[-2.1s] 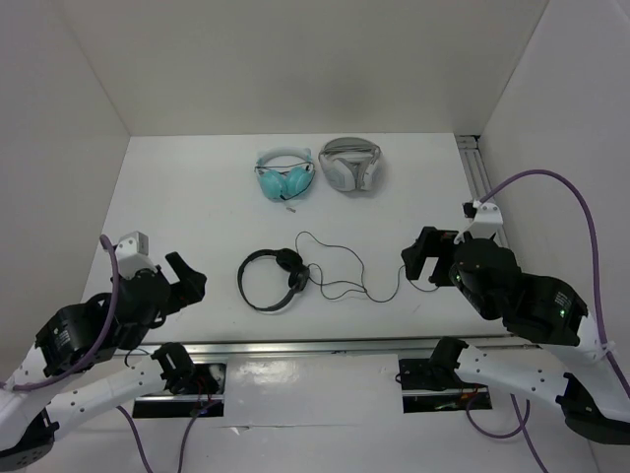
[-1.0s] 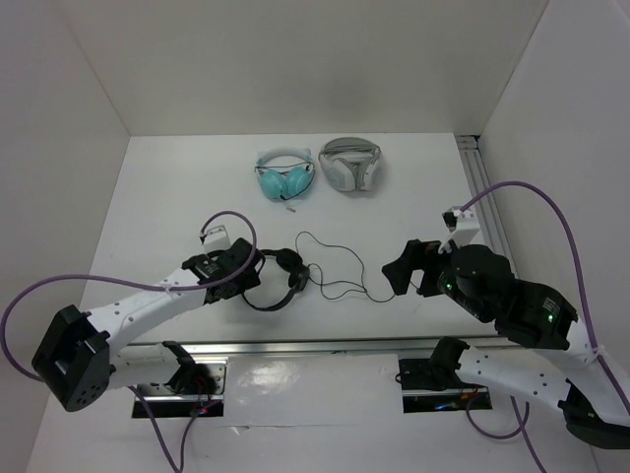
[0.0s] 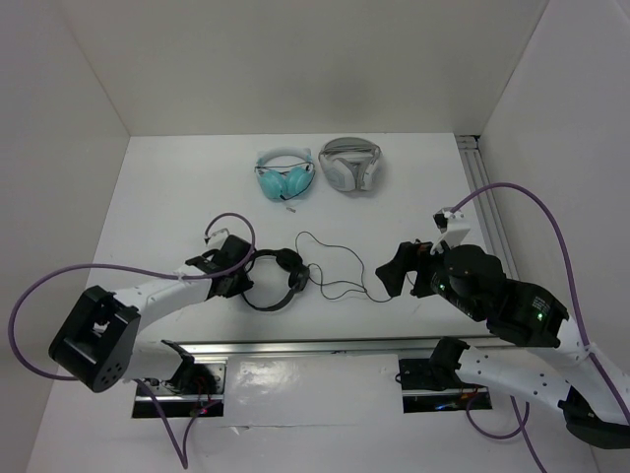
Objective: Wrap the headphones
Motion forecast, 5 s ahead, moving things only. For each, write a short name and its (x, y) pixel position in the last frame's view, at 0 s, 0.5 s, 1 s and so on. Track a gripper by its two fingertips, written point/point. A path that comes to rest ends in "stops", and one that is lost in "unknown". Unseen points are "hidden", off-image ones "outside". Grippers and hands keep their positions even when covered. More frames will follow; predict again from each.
black wired headphones: (275, 280) (276, 289) (254, 253) (230, 238) (227, 242) (226, 246) (225, 245) (226, 236) (228, 230) (220, 230) (229, 239)
robot's left gripper: (239, 289)/(247, 286) (240, 297)/(240, 296) (206, 254)/(207, 254) (180, 236)/(181, 236) (180, 243)/(181, 243) (180, 246)/(180, 246) (179, 247)/(179, 247) (186, 252)/(187, 252) (189, 256)/(189, 256) (185, 259)/(186, 259) (194, 268)/(194, 268)
robot's right gripper: (377, 269)/(411, 263) (374, 268)/(407, 261) (347, 274)/(372, 258) (304, 275)/(328, 256) (305, 269)/(328, 253) (300, 273)/(317, 260) (308, 277)/(308, 277) (297, 268)/(297, 268) (286, 301)/(286, 301) (271, 316)/(271, 316) (246, 340)/(246, 340)

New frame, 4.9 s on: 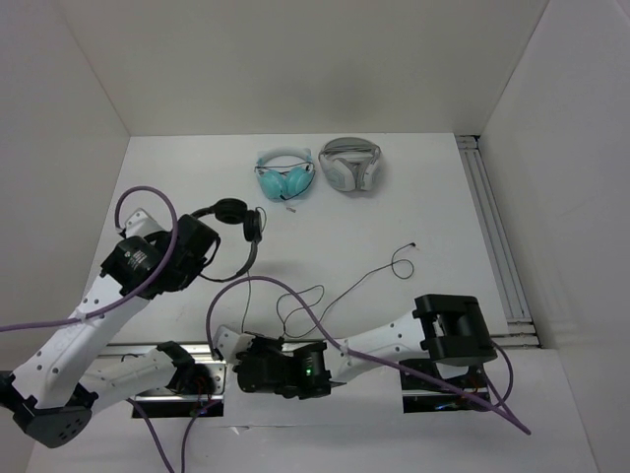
black wired headphones: (225, 236) (243, 248) (255, 254) (259, 256) (259, 257) (250, 255) (249, 263) (266, 280) (295, 301) (298, 310) (292, 310)
robot's left gripper: (191, 266)/(191, 265) (204, 271)/(204, 271) (214, 270)/(214, 269) (217, 268)/(217, 268) (218, 267)/(219, 267) (200, 260)/(201, 260) (193, 261)/(193, 261) (232, 268)/(233, 269) (269, 276)/(270, 276) (279, 279)/(280, 280) (272, 277)/(273, 278)
robot's right gripper: (251, 336)/(251, 336) (238, 338)/(238, 338) (243, 317)/(243, 317) (247, 303)/(247, 303) (248, 310)/(248, 310) (277, 288)/(277, 288) (320, 239)/(320, 239) (322, 215)/(322, 215) (309, 219)/(309, 219) (315, 217)/(315, 217) (299, 230)/(299, 230)

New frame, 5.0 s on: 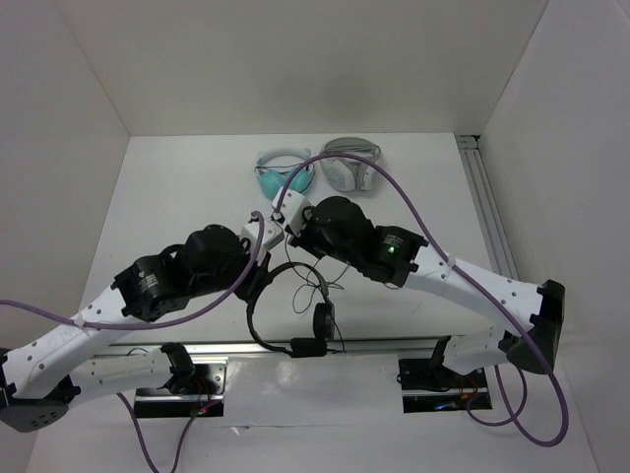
black wired headphones: (292, 310) (285, 300) (282, 289) (275, 268) (255, 234) (245, 214) (238, 213) (242, 228) (238, 226) (226, 215) (227, 210)
robot's left gripper: (272, 277)/(273, 278) (261, 264)/(262, 264) (254, 257)/(255, 258) (241, 245)/(242, 246) (209, 225)/(210, 225) (194, 212)/(195, 211) (187, 213)/(188, 212) (194, 225)/(195, 225) (191, 225)/(192, 225) (179, 218)/(180, 218) (181, 211)/(182, 211)
robot's right gripper: (299, 230)/(299, 230) (300, 236)/(300, 236) (283, 252)/(283, 252) (267, 263)/(268, 261) (269, 285)/(269, 284) (276, 309)/(276, 309) (276, 317)/(276, 317) (270, 332)/(270, 332) (273, 356)/(273, 355) (276, 365)/(275, 363) (282, 346)/(282, 346)

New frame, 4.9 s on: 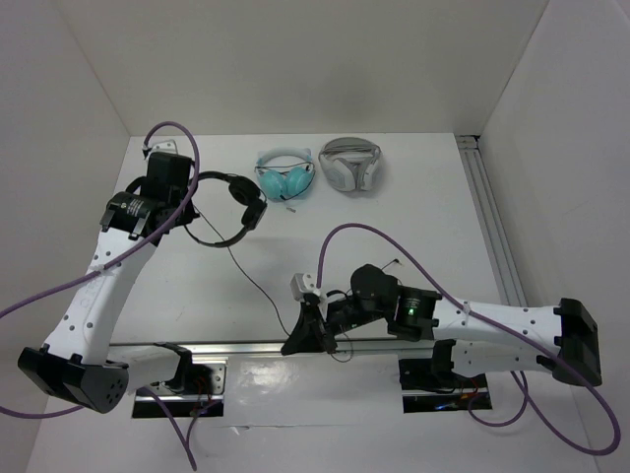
black wired headphones: (225, 208) (236, 221) (259, 248) (284, 290) (294, 307) (298, 307) (290, 294) (278, 271) (269, 253) (258, 252) (258, 251)
robot's left gripper: (181, 212)/(181, 212) (192, 222)/(192, 222) (224, 238)/(225, 238) (254, 272)/(254, 272) (265, 289)/(266, 289) (272, 279)/(273, 279) (261, 265)/(261, 266) (246, 245)/(246, 245) (228, 236)/(228, 236) (216, 238)/(217, 238) (216, 238)/(216, 238)
robot's right gripper: (281, 351)/(281, 351) (292, 289)/(292, 289) (285, 270)/(285, 270) (306, 237)/(306, 237) (319, 220)/(319, 220) (310, 216)/(310, 216) (298, 223)/(299, 221) (276, 260)/(277, 256) (270, 266)/(273, 261) (268, 276)/(275, 263) (274, 272)/(285, 257)

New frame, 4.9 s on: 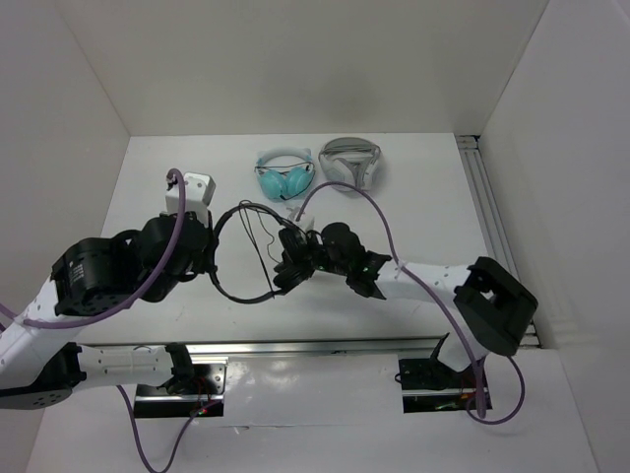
black wired headphones: (259, 252) (254, 247) (243, 224) (248, 231) (273, 271) (290, 299) (293, 315) (292, 312) (291, 292) (289, 278) (286, 275)
robot's left gripper: (216, 239)/(217, 239) (211, 236)/(212, 236) (183, 219)/(184, 218) (212, 229)/(213, 229) (234, 252)/(235, 252) (266, 275)/(266, 275) (267, 286)/(267, 286) (269, 282)/(269, 283) (257, 262)/(258, 263) (254, 252)/(254, 252) (253, 250)/(253, 250)
robot's right gripper: (274, 269)/(285, 253) (290, 258)/(290, 258) (283, 289)/(283, 289) (281, 299)/(281, 299) (302, 270)/(302, 270) (306, 256)/(308, 253) (312, 236)/(318, 231) (302, 241)/(307, 237) (321, 251)/(334, 239) (302, 278)/(308, 265) (281, 281)/(286, 268)

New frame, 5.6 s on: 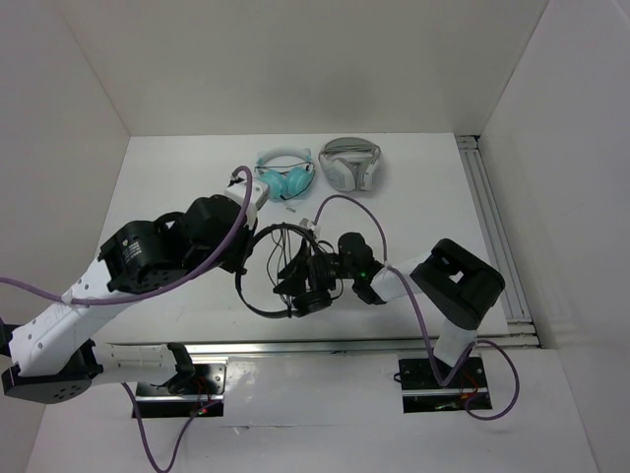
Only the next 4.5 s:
black wired headphones: (283, 271) (280, 262) (262, 238) (246, 222) (260, 258) (282, 294) (285, 319) (281, 317) (280, 305) (285, 299)
robot's left gripper: (250, 248)/(251, 248) (244, 240)/(244, 240) (210, 219)/(210, 219) (201, 214)/(202, 214) (220, 246)/(221, 246) (255, 275)/(256, 275) (263, 294)/(263, 294) (257, 285)/(257, 285) (255, 273)/(255, 274) (257, 271)/(258, 271)
robot's right gripper: (273, 290)/(277, 276) (270, 293)/(273, 285) (279, 298)/(279, 298) (275, 333)/(275, 333) (286, 316)/(286, 316) (300, 281)/(300, 281) (310, 260)/(313, 256) (306, 270)/(309, 267) (305, 280)/(313, 270) (313, 277)/(323, 260)

